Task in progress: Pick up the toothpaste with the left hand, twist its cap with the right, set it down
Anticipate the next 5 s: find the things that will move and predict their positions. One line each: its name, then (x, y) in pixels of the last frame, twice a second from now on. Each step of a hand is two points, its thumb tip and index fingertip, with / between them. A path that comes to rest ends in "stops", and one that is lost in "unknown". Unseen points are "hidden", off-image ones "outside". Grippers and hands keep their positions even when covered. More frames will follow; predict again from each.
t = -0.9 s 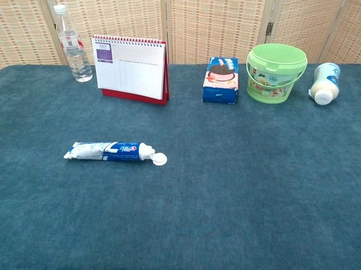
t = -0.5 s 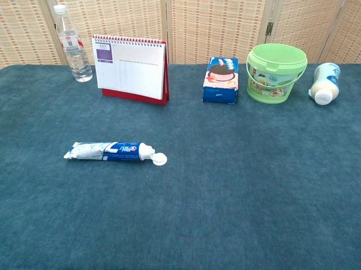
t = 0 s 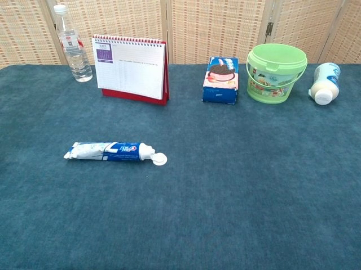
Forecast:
blue and white toothpaste tube: (115, 152) (115, 152) (115, 152) (115, 152) (115, 152) (112, 144) (113, 122) (134, 90) (152, 73) (157, 69) (154, 81)
left robot hand: outside (63, 119)/(85, 83) (83, 139)/(104, 108) (100, 157)/(118, 130) (108, 158)/(120, 142) (107, 150)/(115, 134) (108, 128)/(114, 111) (124, 98)/(132, 76) (141, 84)/(149, 59) (147, 80)/(156, 54) (143, 91)/(154, 66)
right robot hand: outside outside outside outside outside outside outside (342, 79)/(360, 6) (285, 73)/(302, 1) (242, 71)/(249, 0) (224, 64)/(222, 0)

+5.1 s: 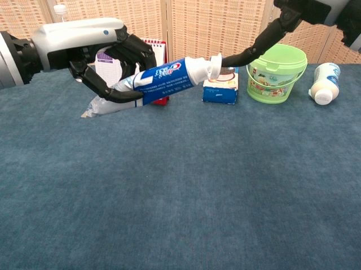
blue and white toothpaste tube: (153, 84) (139, 87) (141, 79) (148, 68) (157, 59) (162, 57) (162, 59) (161, 58) (152, 71) (136, 115) (131, 142)
left robot hand: (142, 94)/(153, 70) (130, 97)/(138, 73) (132, 88)/(138, 63) (140, 79)/(145, 53) (148, 71)/(152, 44) (155, 67)/(159, 41) (156, 66)/(160, 42) (156, 62)/(159, 40) (149, 75)/(154, 55) (135, 118)/(142, 103) (130, 145)/(137, 132)
right robot hand: (221, 62)/(217, 0) (234, 61)/(228, 0) (222, 18)/(211, 2) (201, 14)/(189, 7) (186, 4)/(173, 0) (177, 3)/(165, 0) (174, 5)/(160, 0) (170, 4)/(158, 0) (193, 1)/(181, 0) (240, 0)/(226, 0) outside

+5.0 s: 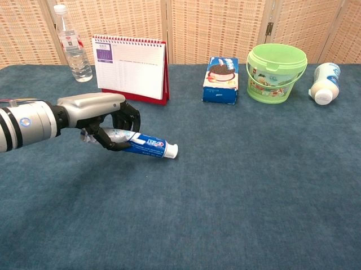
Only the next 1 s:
blue and white toothpaste tube: (131, 142) (133, 150) (132, 150)
left robot hand: (130, 145)/(137, 132) (102, 120)/(122, 76) (0, 98)/(8, 57)

